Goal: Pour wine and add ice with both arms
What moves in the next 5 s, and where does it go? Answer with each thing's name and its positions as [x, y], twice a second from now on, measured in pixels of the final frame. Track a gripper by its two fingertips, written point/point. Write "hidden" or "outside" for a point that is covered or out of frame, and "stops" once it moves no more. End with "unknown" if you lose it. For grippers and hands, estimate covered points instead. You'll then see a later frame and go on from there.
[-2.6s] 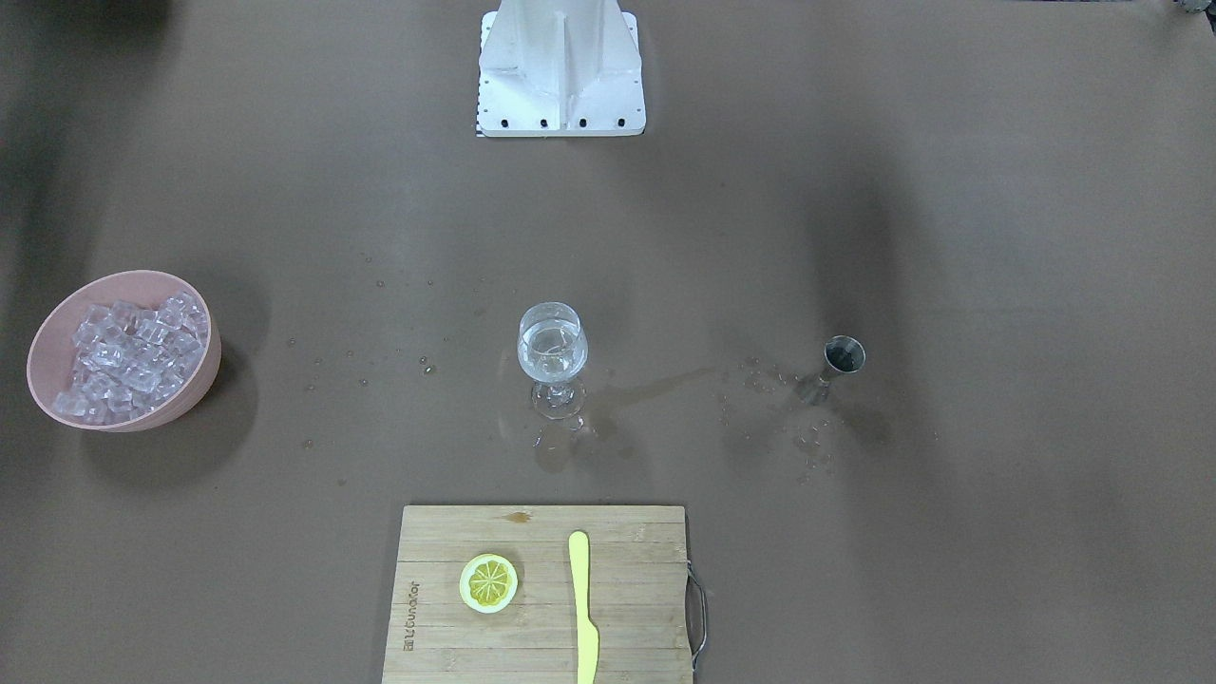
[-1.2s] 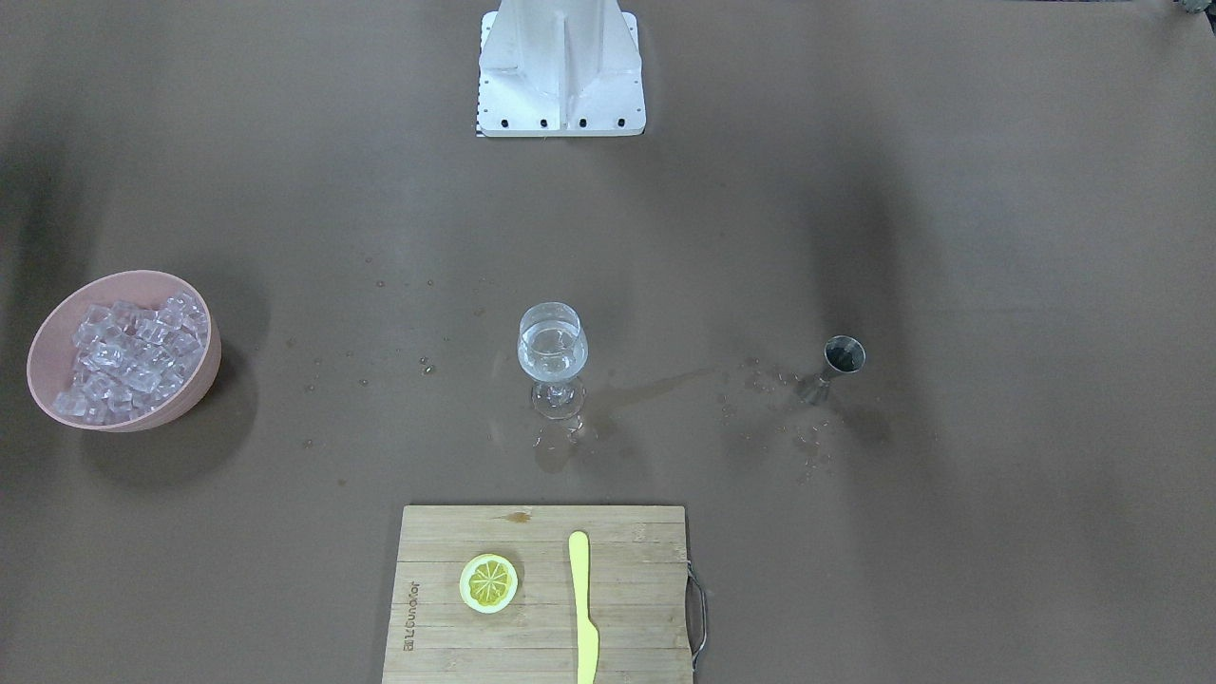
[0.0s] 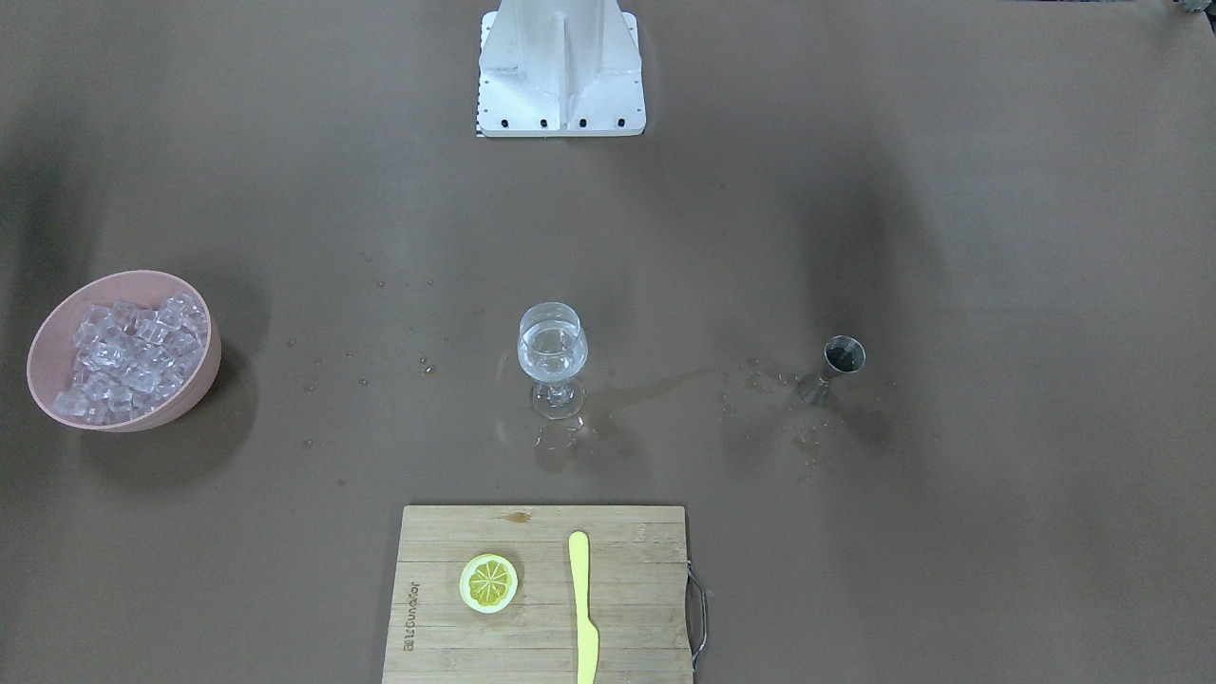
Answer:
robot's left gripper: outside outside outside outside outside [1192, 287]/[1113, 276] [1027, 296]/[948, 292] [928, 282]/[846, 290] [858, 272]/[784, 287] [846, 287]/[780, 308] [851, 308]/[791, 333]

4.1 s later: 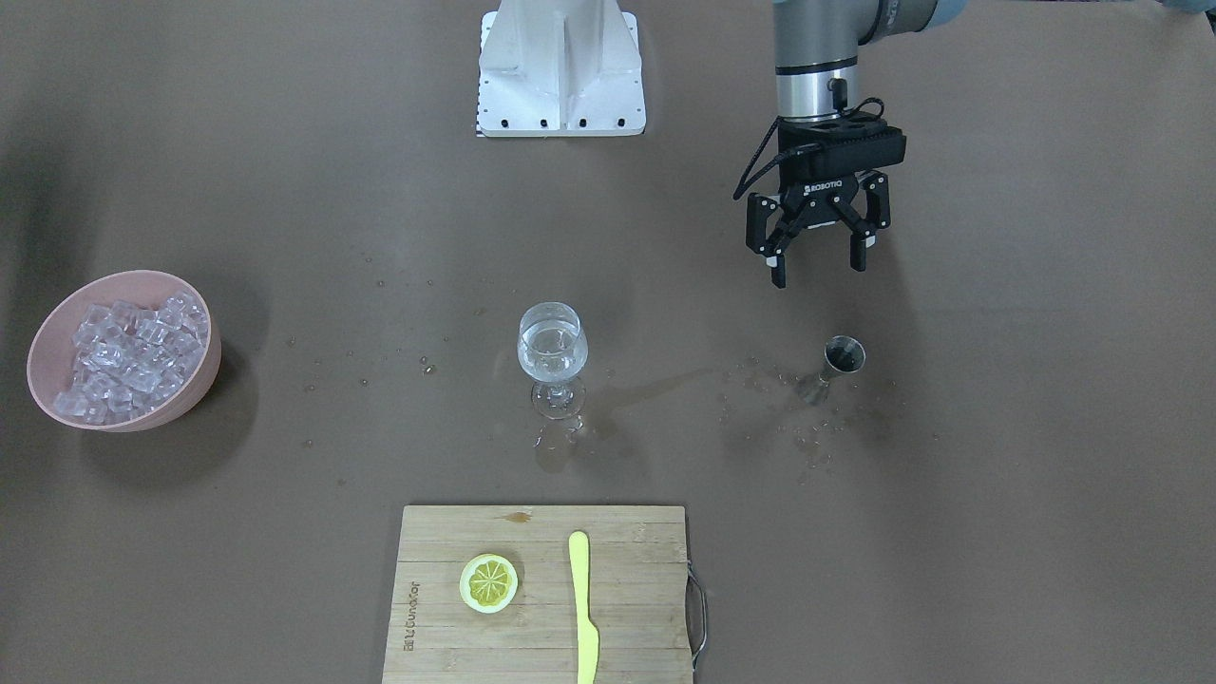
robot's left gripper: [851, 274]/[779, 289] [847, 290]/[782, 312] [849, 311]/[790, 337] [839, 327]/[781, 354] [841, 339]/[781, 367] [849, 348]/[792, 377] [858, 354]/[803, 385] [869, 363]/[817, 394] [862, 374]/[824, 396] [846, 389]/[821, 403] [834, 390]/[821, 397]

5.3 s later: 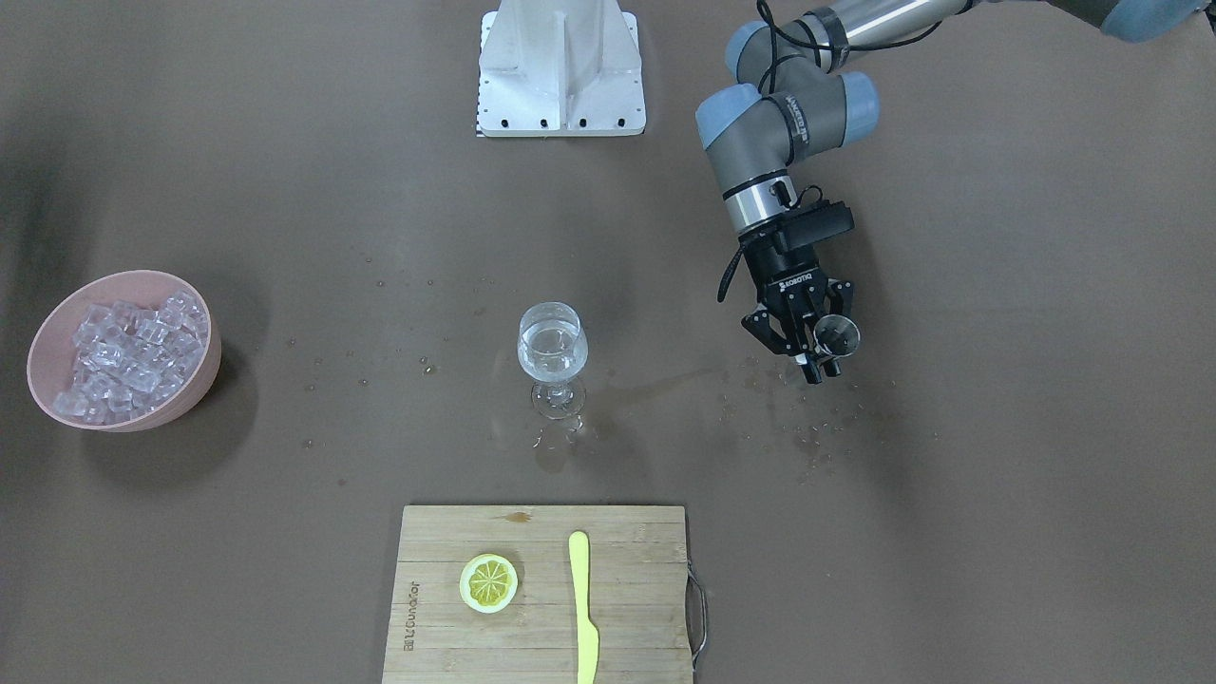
steel jigger: [825, 346] [746, 305] [668, 265] [625, 247] [612, 248] [599, 249] [598, 253] [609, 260] [619, 267] stops
robot's left gripper: [831, 378]/[816, 384] [733, 323]/[714, 324] [656, 298]/[637, 294] [610, 279]/[592, 272] [596, 268]/[579, 262] [608, 267]/[592, 262] [613, 283]/[598, 278] [623, 294]/[608, 288] [641, 291]/[628, 286] stops

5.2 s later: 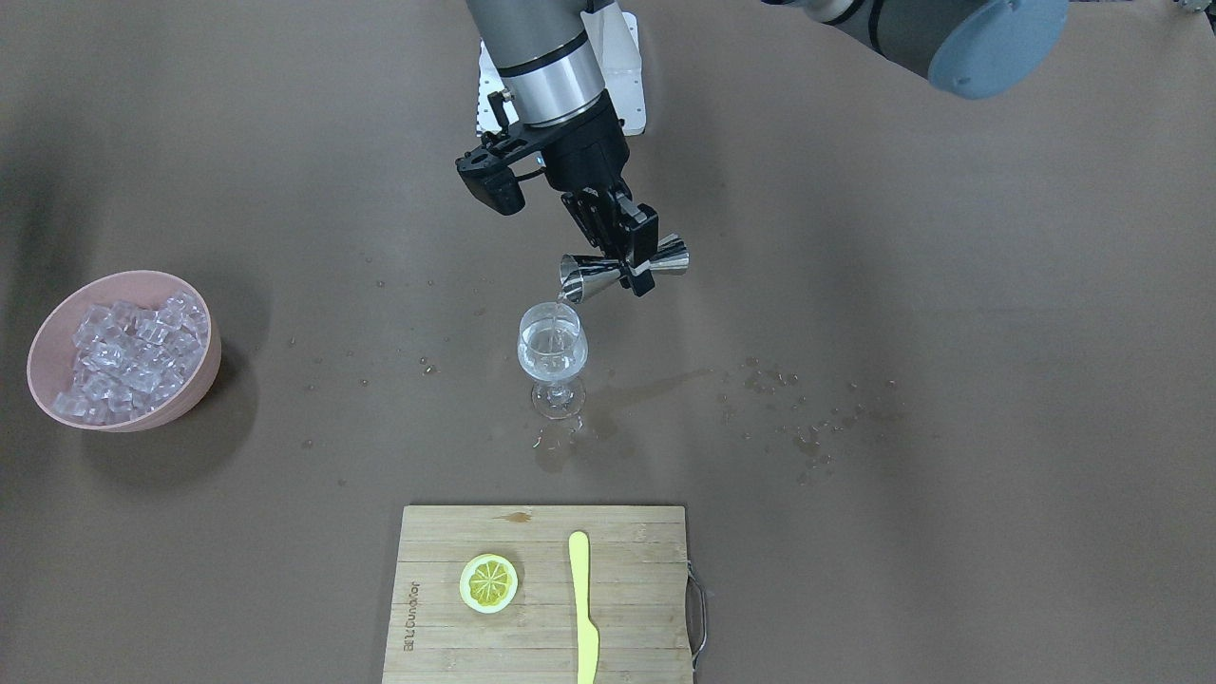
steel jigger: [623, 268] [629, 265] [636, 262] [636, 256] [676, 264] [766, 290] [860, 309] [965, 311] [940, 302] [904, 291] [878, 295]
robot's left gripper: [644, 291]/[634, 285] [652, 288]/[644, 281] [660, 284]/[652, 277] [652, 283]/[645, 276] [692, 263]/[678, 260] [805, 297]/[785, 296] [885, 345]/[864, 344] [971, 343]/[951, 344] [921, 329]/[904, 331] [899, 316]/[884, 319] [871, 325]/[856, 327]

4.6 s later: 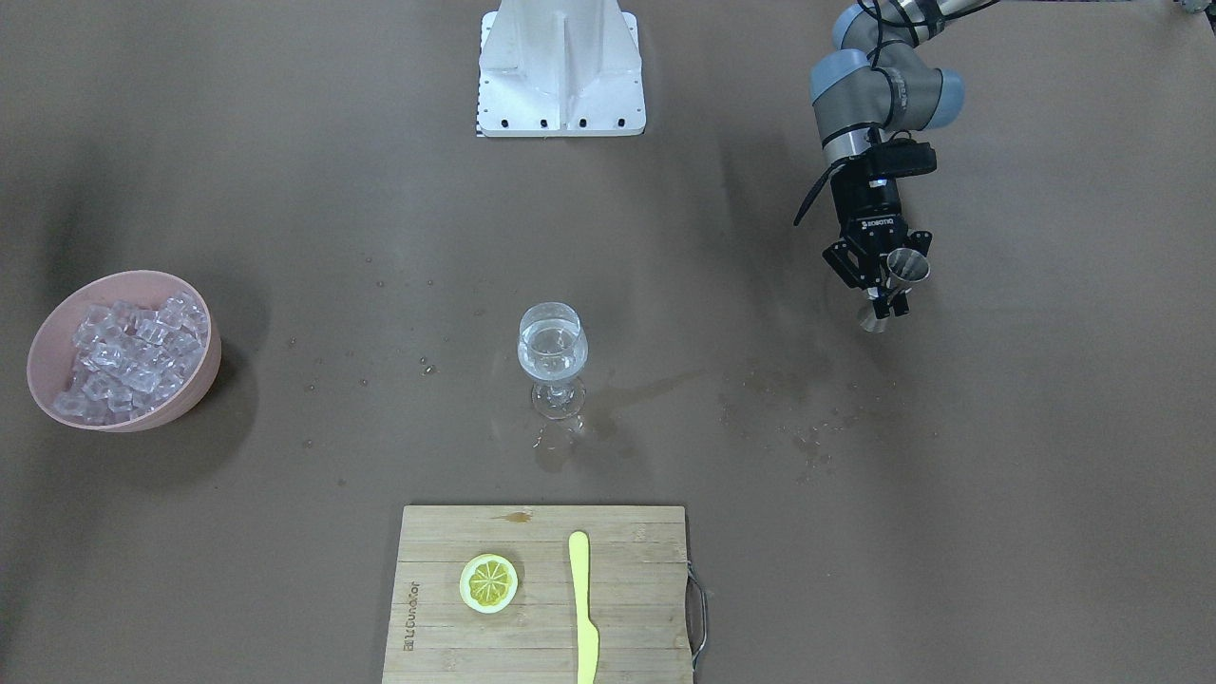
steel jigger: [895, 289] [873, 297] [853, 304] [851, 302] [847, 303] stops
robot's left gripper: [899, 318]/[883, 320] [866, 326]/[851, 328] [861, 332]/[846, 334] [857, 330]/[842, 332] [848, 329]/[834, 331] [855, 328]/[828, 331] [866, 326]/[822, 332] [875, 318]/[810, 326] [873, 312]/[808, 318] [856, 291]/[792, 293] [869, 253]/[806, 253]

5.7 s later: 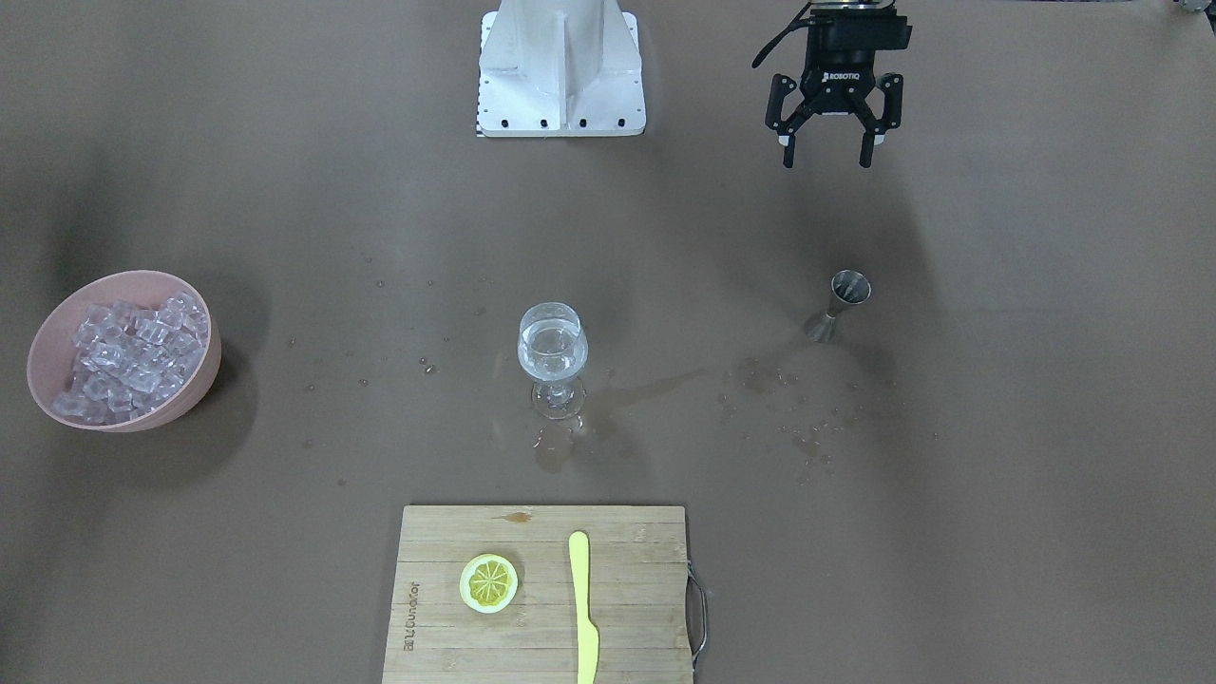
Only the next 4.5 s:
robot's left gripper: [861, 170]/[790, 170] [897, 212]/[813, 217] [1080, 317]/[977, 316] outside/[1193, 393] outside outside outside outside outside outside
robot's right gripper: outside outside [23, 289]/outside [99, 307]/[9, 327] [107, 336]/[18, 352] [115, 357]/[27, 372] [142, 351]/[63, 367] [138, 350]/[71, 363] [134, 347]/[69, 360] [117, 353]/[93, 358]

